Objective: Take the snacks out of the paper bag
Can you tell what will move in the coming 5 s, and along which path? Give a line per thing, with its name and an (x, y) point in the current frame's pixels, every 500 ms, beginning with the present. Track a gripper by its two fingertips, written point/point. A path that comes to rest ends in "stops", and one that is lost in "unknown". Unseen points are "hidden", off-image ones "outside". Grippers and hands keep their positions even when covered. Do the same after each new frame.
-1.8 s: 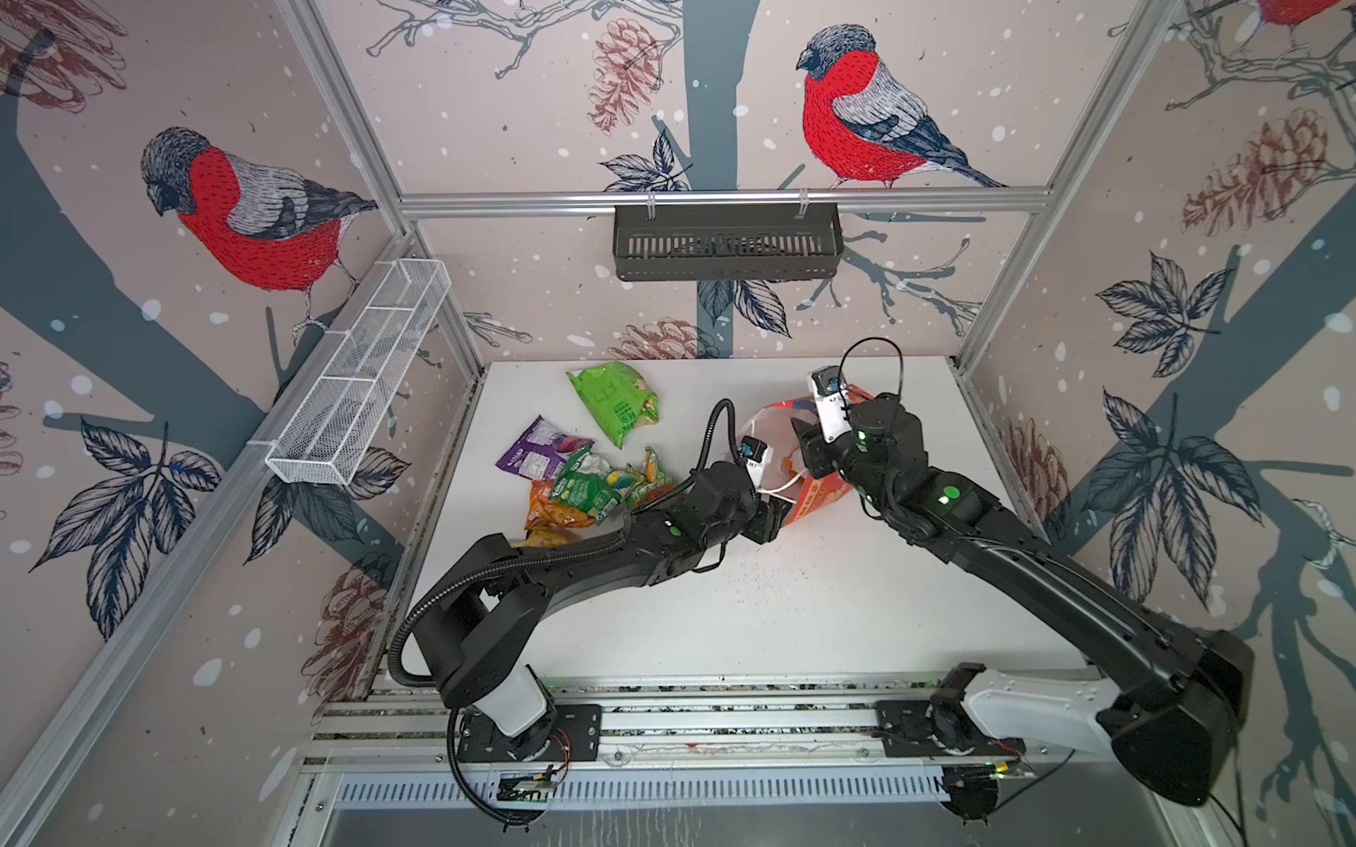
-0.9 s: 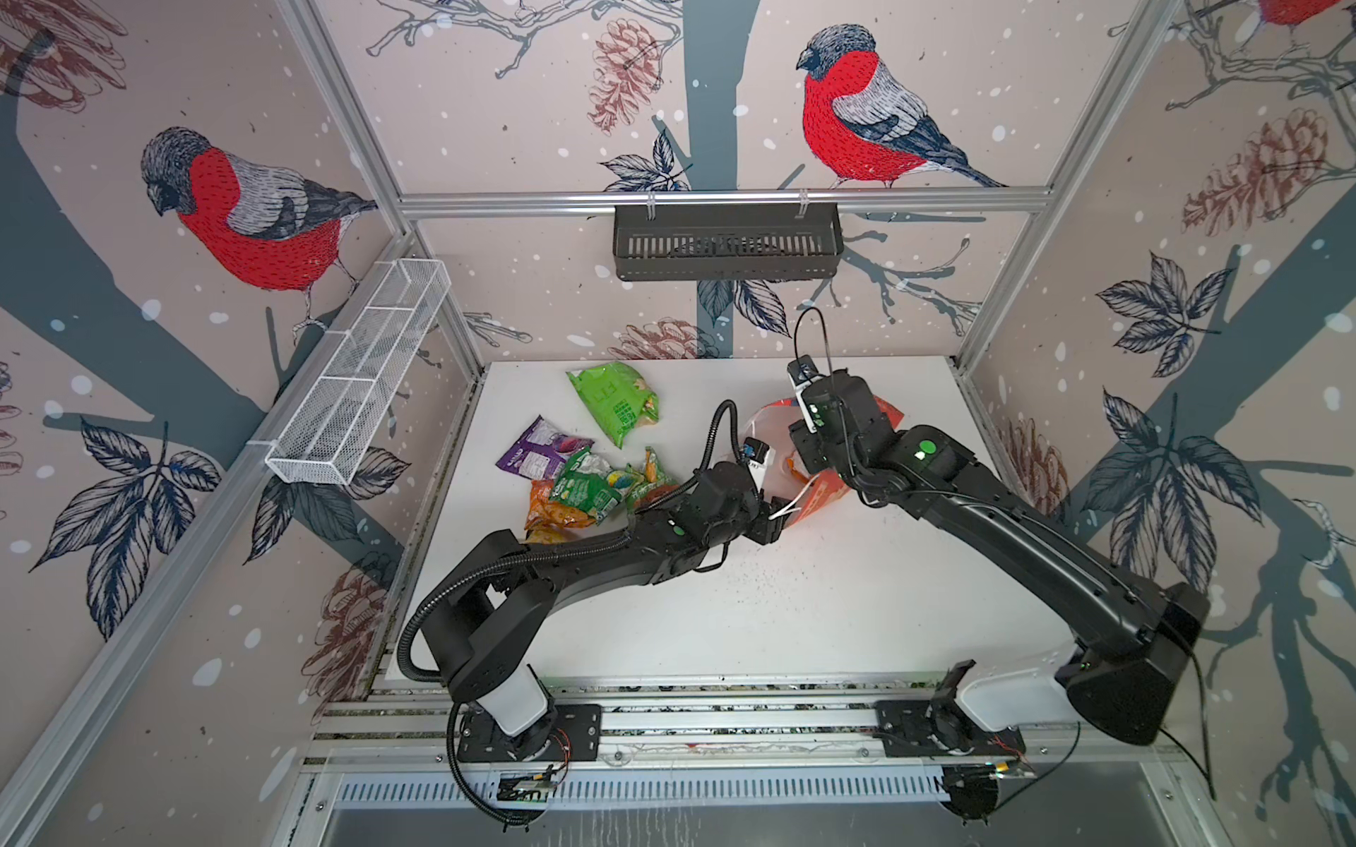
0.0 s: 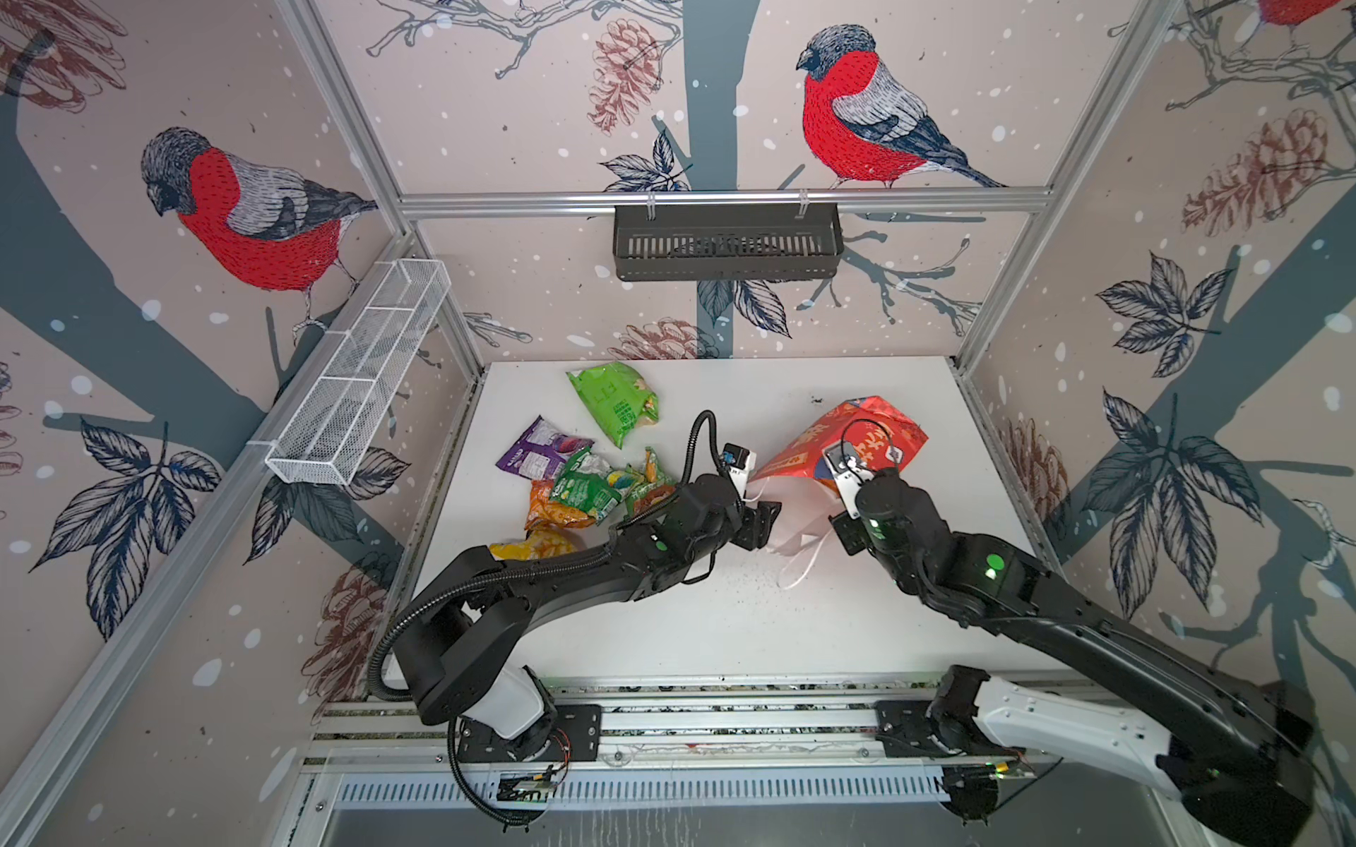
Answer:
robot's left gripper: (747, 494)/(780, 506) (754, 501)/(786, 514) (760, 493)/(792, 508) (762, 496)/(790, 513) (776, 500)/(803, 519) (802, 492)/(830, 515) (809, 462)/(843, 488) (803, 454)/(842, 477) (810, 459)/(837, 475) (815, 460)/(837, 472) (817, 465)/(823, 468)
robot's right gripper: (842, 483)/(843, 482) (846, 488)/(847, 487) (817, 465)/(819, 465) (828, 455)/(830, 455) (831, 452)/(833, 451) (825, 454)/(826, 453) (814, 449)/(815, 448) stops

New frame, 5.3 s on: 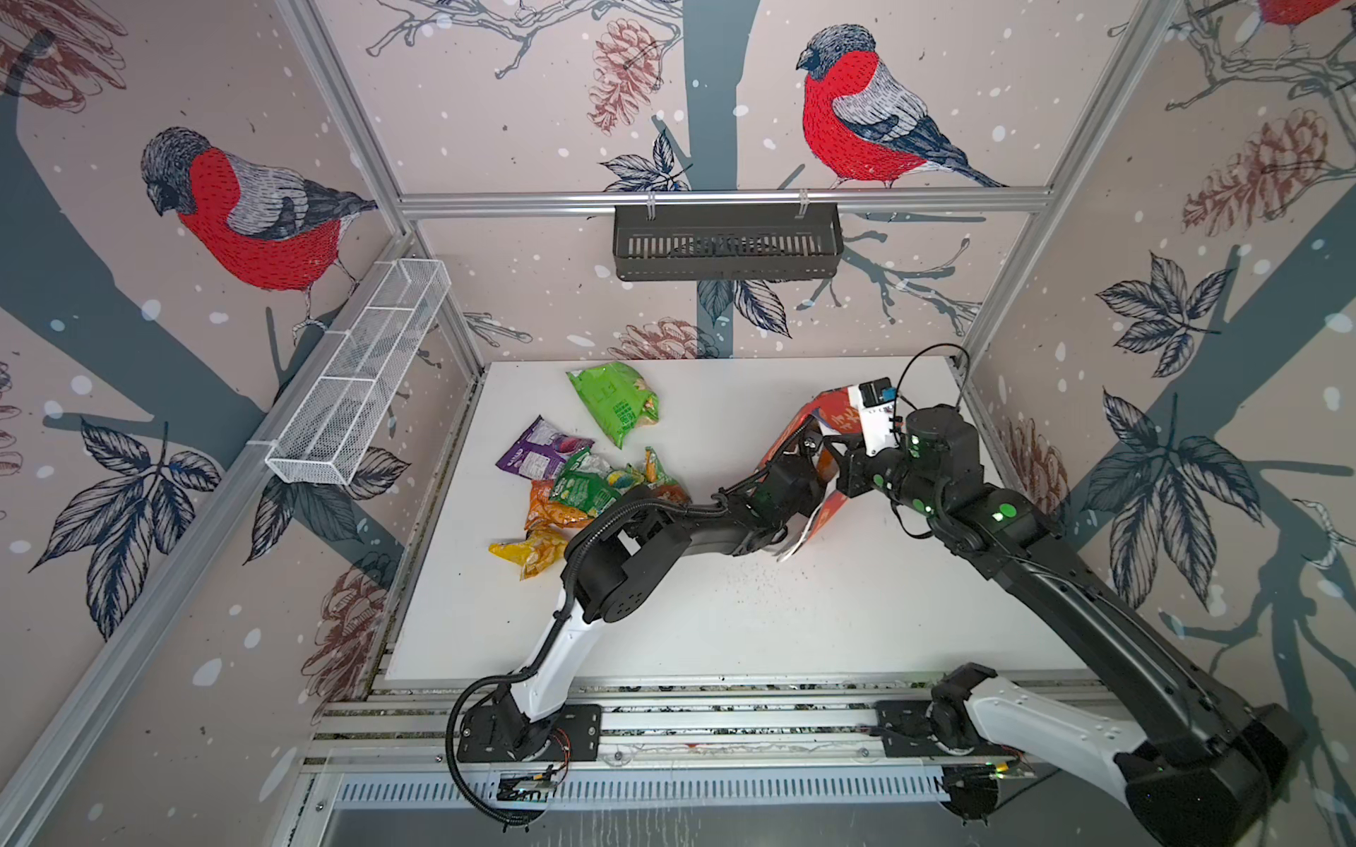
red paper bag: (824, 459) (826, 464) (826, 461) (824, 457) (824, 455) (824, 456) (821, 461) (815, 464) (802, 456) (799, 461) (795, 473)
robot's left gripper: (810, 468)/(813, 469) (802, 469)/(804, 470) (790, 454)/(828, 472) (808, 449)/(854, 469) (810, 457)/(830, 464) (813, 461)/(814, 461) (804, 466)/(806, 467) (800, 464)/(802, 464) (801, 460)/(803, 460) (791, 457)/(792, 458) (769, 448)/(797, 457)
robot's right gripper: (825, 441)/(826, 440) (829, 452)/(830, 452) (829, 452)/(830, 452) (824, 452)/(825, 451) (825, 453)/(826, 453) (826, 455)/(827, 454) (824, 457)/(825, 457) (825, 458)/(826, 458) (834, 455)/(835, 454) (835, 471)/(835, 470) (822, 495)/(823, 494)

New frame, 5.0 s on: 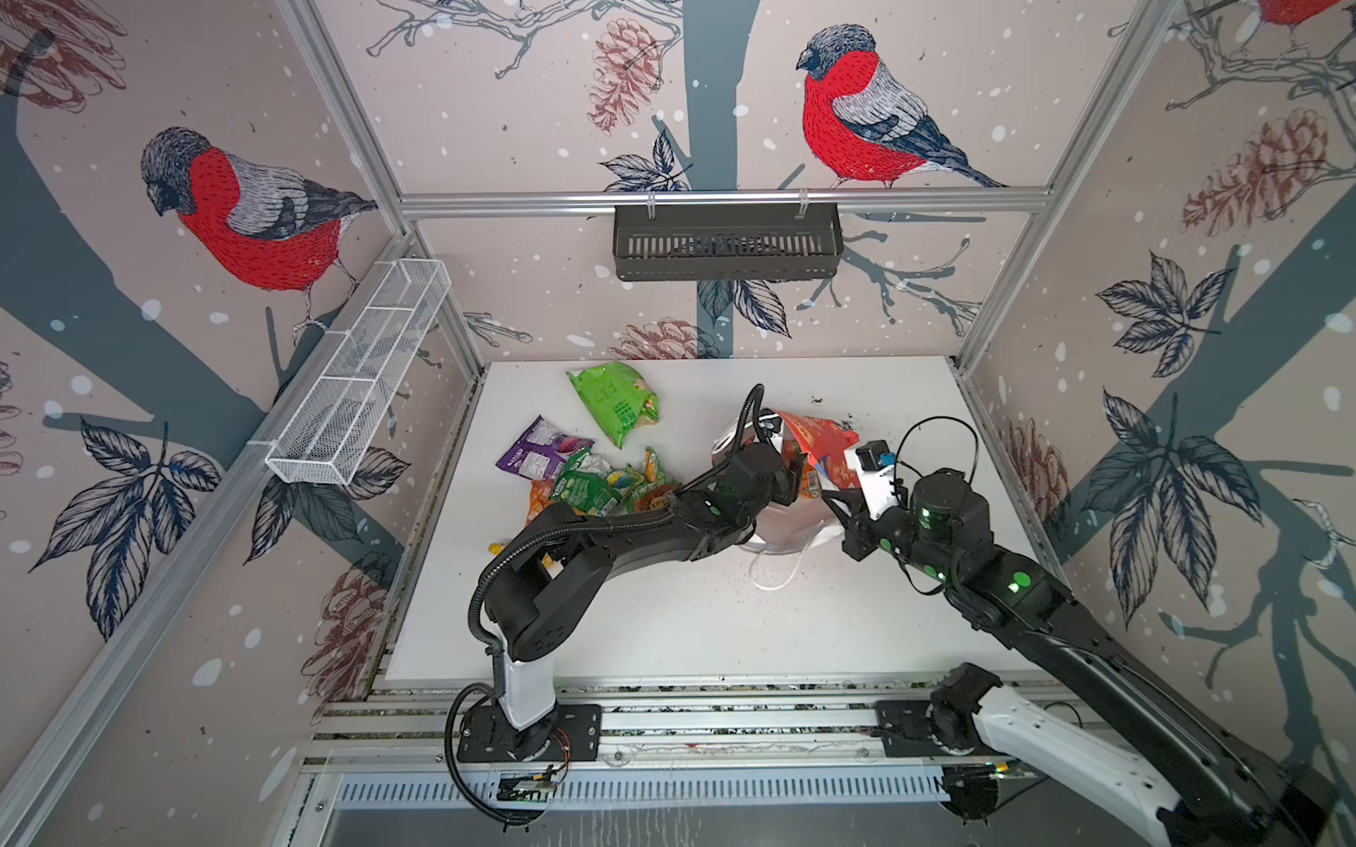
red paper bag: (794, 474) (803, 469) (805, 466) (799, 466) (791, 467) (785, 471) (788, 474) (792, 478) (800, 474) (812, 466) (824, 459)
orange snack packet: (794, 470) hidden hidden (807, 479) (802, 476) (785, 480) (782, 486) (782, 479) (787, 467) (804, 461) (821, 456)
robot's left gripper: (769, 448)/(801, 458) (781, 448)/(826, 463) (806, 448)/(820, 453) (800, 456)/(802, 456) (794, 455)/(796, 455) (789, 450)/(791, 450) (781, 435)/(783, 436) (772, 422)/(782, 426) (774, 410)/(816, 433) (753, 449)/(795, 474) (711, 452)/(757, 485)
robot's right gripper: (822, 495)/(823, 494) (821, 496)/(822, 495) (823, 494)/(824, 494) (827, 488)/(828, 488) (829, 485)/(830, 485) (834, 482)/(835, 482) (840, 481)/(841, 480) (846, 478)/(848, 478) (848, 468)/(849, 467) (853, 453)/(854, 453) (861, 432)/(863, 432)

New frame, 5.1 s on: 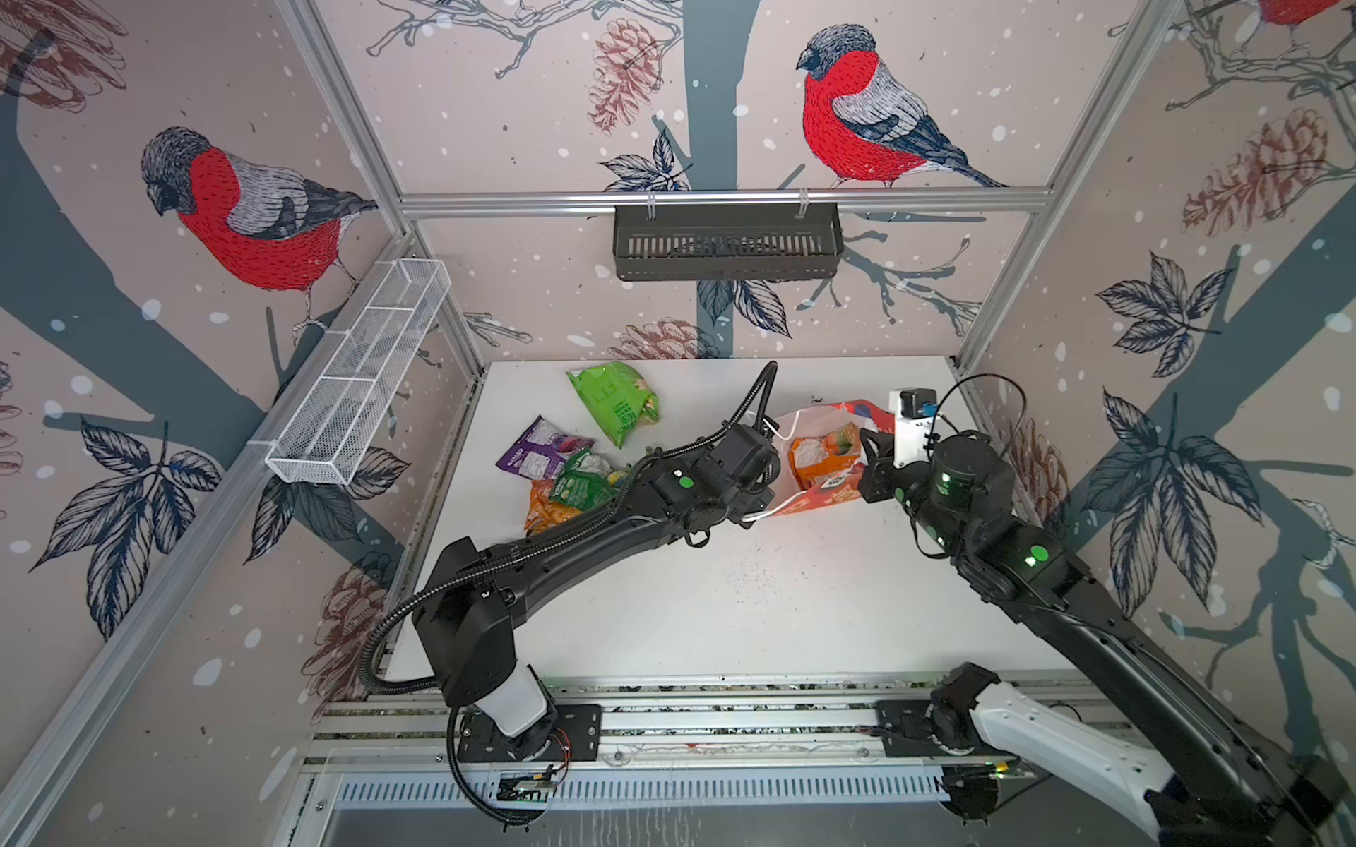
red paper bag: (826, 457) (818, 464) (805, 485) (809, 472) (814, 455) (822, 440) stops
robot's left gripper: (711, 455)/(755, 491) (728, 476)/(765, 519) (715, 443)/(760, 477) (729, 454)/(774, 485) (749, 461)/(793, 493) (756, 462)/(799, 494) (757, 459)/(801, 489) (763, 466)/(806, 497) stops
robot's right gripper: (861, 433)/(862, 432) (852, 438)/(853, 438) (839, 454)/(840, 454) (826, 467)/(849, 451) (829, 426)/(860, 414) (847, 409)/(882, 398) (891, 420)/(936, 422) (876, 427)/(916, 438) (866, 428)/(903, 442) (856, 442)/(890, 457) (848, 437)/(881, 452)

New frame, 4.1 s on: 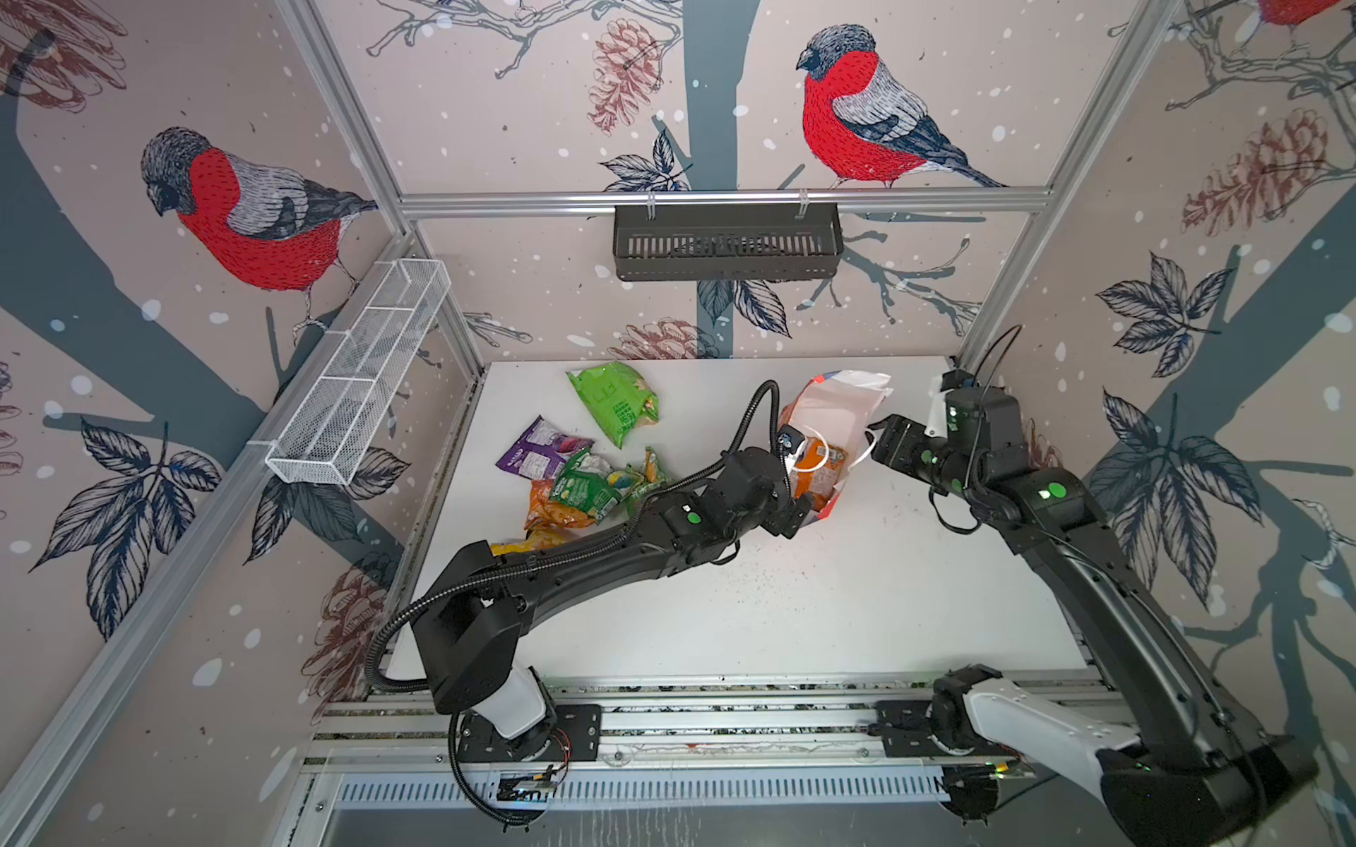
red paper bag: (828, 440) (828, 441) (827, 442) (823, 443) (807, 449) (788, 466) stops
orange snack packet: (814, 466) (813, 466) (812, 466) (810, 466) (802, 468) (788, 476) (785, 464) (783, 468) (789, 469) (790, 461) (791, 473)
robot's left gripper: (765, 464)/(810, 495) (766, 462)/(811, 493) (768, 463)/(812, 494) (768, 464)/(813, 494) (761, 459)/(809, 489) (752, 447)/(805, 475) (714, 436)/(770, 463) (743, 447)/(793, 475) (759, 452)/(807, 481) (771, 458)/(818, 485) (754, 449)/(800, 470)
robot's right gripper: (868, 430)/(904, 445) (854, 440)/(887, 455) (850, 439)/(881, 453) (852, 429)/(870, 436) (835, 432)/(837, 433) (820, 462)/(822, 462) (826, 449)/(827, 448) (824, 442)/(825, 442) (825, 430)/(826, 429) (828, 426)/(830, 426) (825, 443)/(826, 443)

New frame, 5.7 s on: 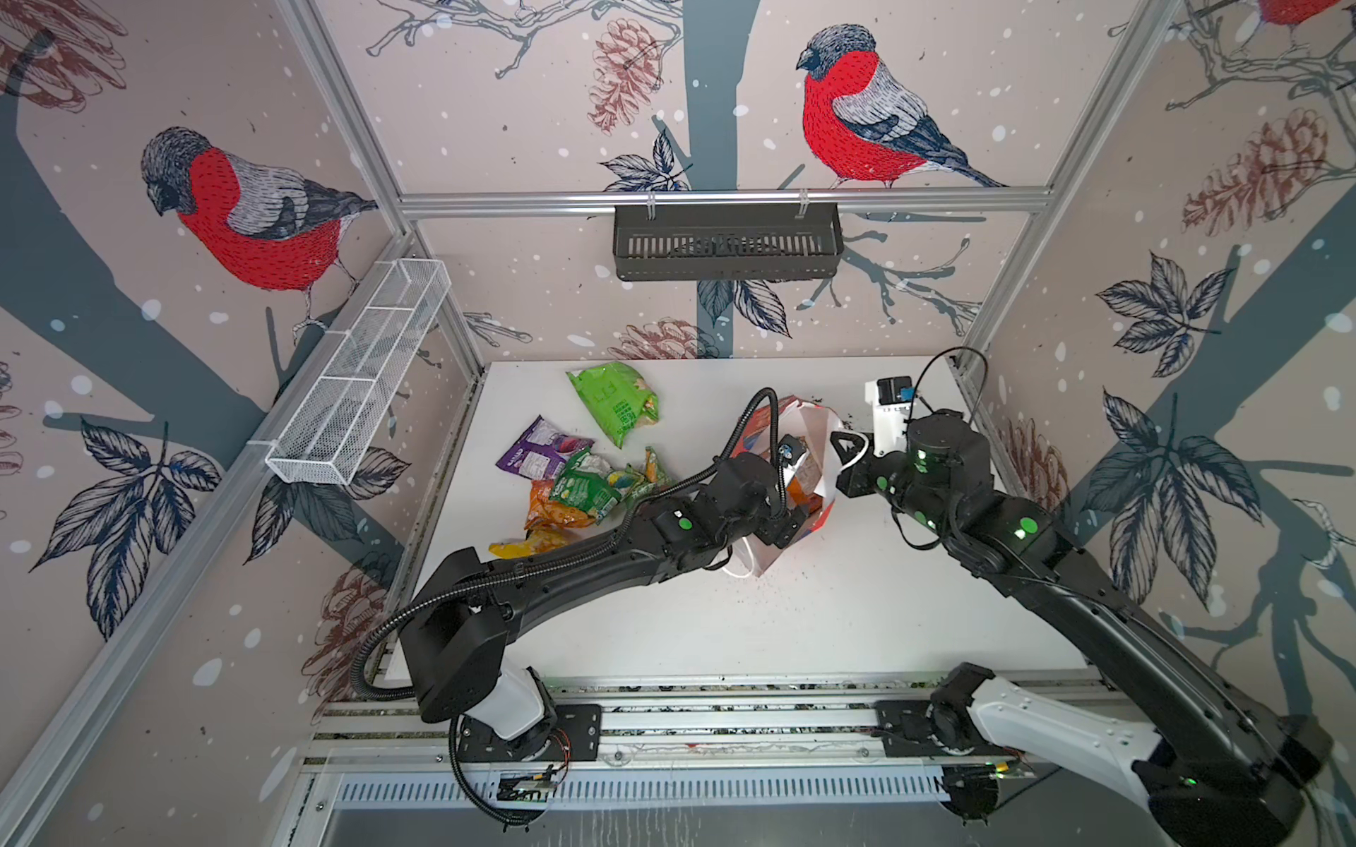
robot's left gripper: (765, 471)/(805, 506) (774, 473)/(810, 510) (768, 471)/(806, 507) (763, 472)/(804, 505) (772, 484)/(801, 505) (779, 493)/(784, 497) (776, 488)/(778, 489) (784, 476)/(786, 478) (766, 484)/(798, 505) (754, 488)/(781, 503) (770, 477)/(772, 478)

